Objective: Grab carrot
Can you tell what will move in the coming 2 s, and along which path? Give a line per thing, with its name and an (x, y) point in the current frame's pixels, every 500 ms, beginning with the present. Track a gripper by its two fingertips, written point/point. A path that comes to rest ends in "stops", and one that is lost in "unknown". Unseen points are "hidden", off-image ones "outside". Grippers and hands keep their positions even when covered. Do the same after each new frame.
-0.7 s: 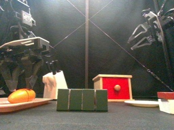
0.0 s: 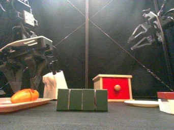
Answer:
left gripper: (17, 94)/(34, 93) (16, 96)/(34, 95) (15, 97)/(33, 98) (15, 99)/(32, 100) (16, 99)/(30, 100)

